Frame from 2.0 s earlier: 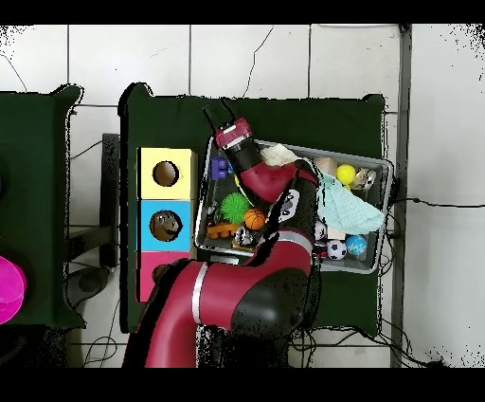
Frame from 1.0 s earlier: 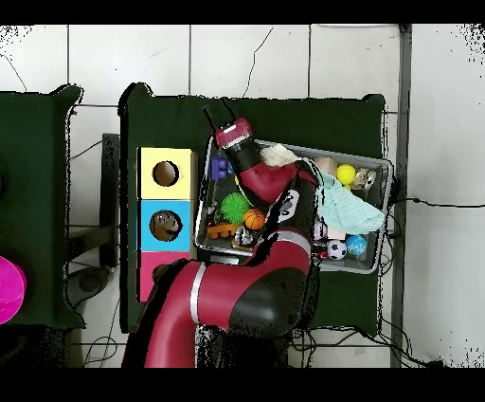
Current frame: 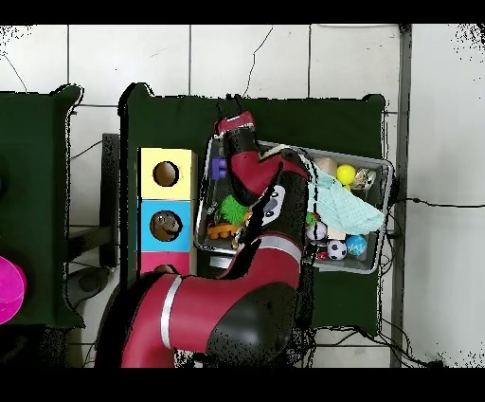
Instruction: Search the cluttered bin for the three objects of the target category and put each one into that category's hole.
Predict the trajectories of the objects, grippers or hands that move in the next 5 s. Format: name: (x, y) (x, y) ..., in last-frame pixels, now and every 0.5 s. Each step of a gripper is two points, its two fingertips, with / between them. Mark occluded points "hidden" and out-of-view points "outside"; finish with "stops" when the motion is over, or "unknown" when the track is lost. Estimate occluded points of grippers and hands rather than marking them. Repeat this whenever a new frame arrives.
gripper: (222, 100)/(236, 94) (236, 104)/(250, 100) (263, 124)/(277, 124) (274, 134)/(288, 136) (227, 124)/(242, 122) (215, 123)/(231, 120) (217, 129)/(233, 127) (209, 136)/(224, 134) (207, 140)/(222, 138) (211, 144)/(225, 142) (225, 146)/(240, 145)

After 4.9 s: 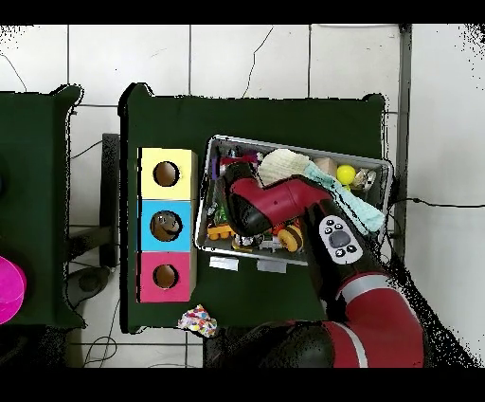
purple toy block: (219, 168) (219, 169) (219, 171) (218, 173) (218, 175) (224, 178) stops
gripper: (218, 146)/(233, 144) (228, 147)/(242, 146) (227, 158)/(241, 157) (227, 158)/(240, 158) (227, 155)/(241, 155) (229, 150)/(243, 150) stops

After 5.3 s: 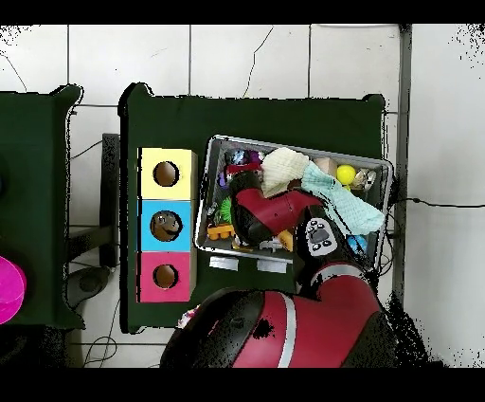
crumpled blue and silver wrapper: (238, 159) (239, 159) (239, 159) (238, 159) (235, 160) (234, 161) (236, 162) (241, 159) (222, 150) (223, 146) (235, 145)
purple spiky ball: (252, 162) (252, 162) (252, 162) (251, 162) (249, 163) (247, 163) (249, 163) (253, 162) (236, 155) (237, 151) (248, 148)
gripper: (231, 152)/(244, 150) (232, 152)/(245, 150) (232, 152)/(245, 150) (232, 152)/(240, 151) (231, 152)/(239, 151) (228, 153)/(235, 152) (234, 155)/(240, 154) (243, 155)/(249, 154) (223, 146)/(228, 145) (224, 141)/(230, 140) (235, 139)/(241, 138)

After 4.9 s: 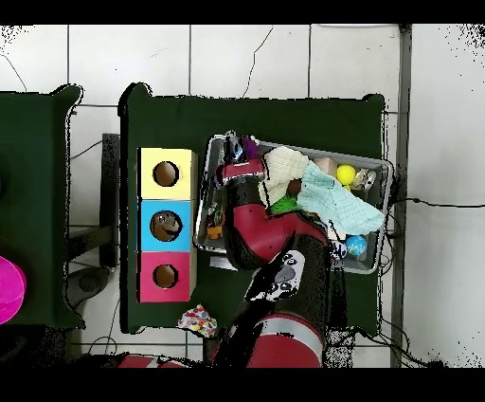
crumpled blue and silver wrapper: (235, 146) (238, 143) (245, 150) (258, 162) (254, 175) (232, 173) (222, 166) (231, 167) (234, 167) stops
purple spiky ball: (248, 149) (251, 146) (259, 151) (267, 163) (263, 169) (247, 168) (236, 166) (242, 168) stops
gripper: (235, 139)/(241, 138) (237, 136)/(243, 134) (243, 143)/(249, 141) (261, 160)/(267, 159) (252, 173)/(257, 173) (227, 168)/(233, 168) (222, 162)/(228, 162) (233, 162)/(239, 161) (235, 162)/(240, 162) (236, 164)/(242, 164) (234, 166)/(239, 166)

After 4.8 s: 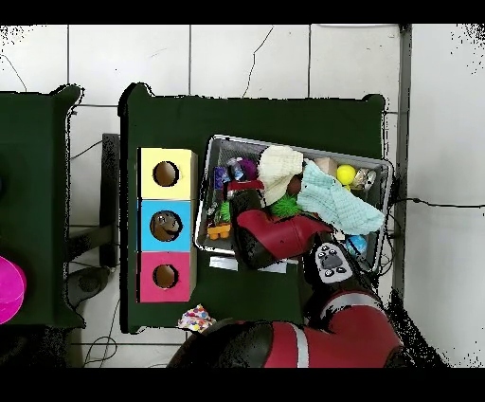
crumpled blue and silver wrapper: (234, 169) (234, 169) (235, 169) (234, 169) (231, 168) (223, 170) (224, 169) (243, 162) (234, 158) (223, 160) (222, 161)
purple toy block: (221, 177) (221, 177) (221, 177) (221, 177) (220, 178) (218, 178) (219, 178) (221, 176) (218, 179) (216, 189) hidden
purple spiky ball: (246, 169) (246, 169) (246, 169) (245, 169) (244, 169) (240, 169) (241, 169) (254, 164) (248, 160) (239, 158) (238, 158)
gripper: (236, 165)/(241, 165) (234, 166)/(240, 166) (237, 165)/(242, 165) (234, 164)/(239, 164) (233, 163)/(238, 163) (221, 167)/(226, 166) (217, 165)/(223, 164) (241, 151)/(246, 152) (226, 148)/(231, 147) (222, 148)/(222, 148) (219, 151)/(220, 151)

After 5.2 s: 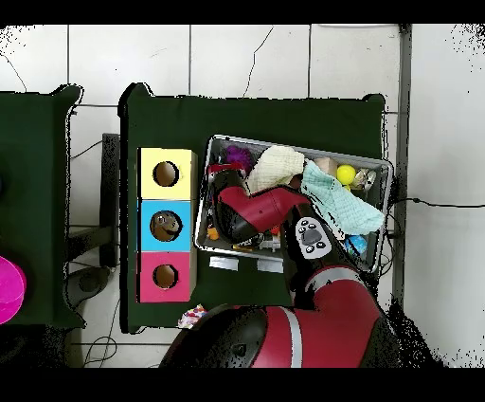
crumpled blue and silver wrapper: (221, 162) (223, 161) (226, 160) (225, 155) (217, 145) (218, 141) (223, 138) (225, 131) (223, 133) (211, 148) (196, 167)
gripper: (219, 152)/(220, 152) (222, 151)/(222, 151) (228, 150)/(229, 150) (230, 148)/(230, 148) (212, 131)/(212, 130) (218, 129)/(219, 129) (222, 123)/(223, 123) (224, 112)/(224, 112) (223, 117)/(223, 116) (206, 132)/(206, 132) (196, 150)/(196, 150)

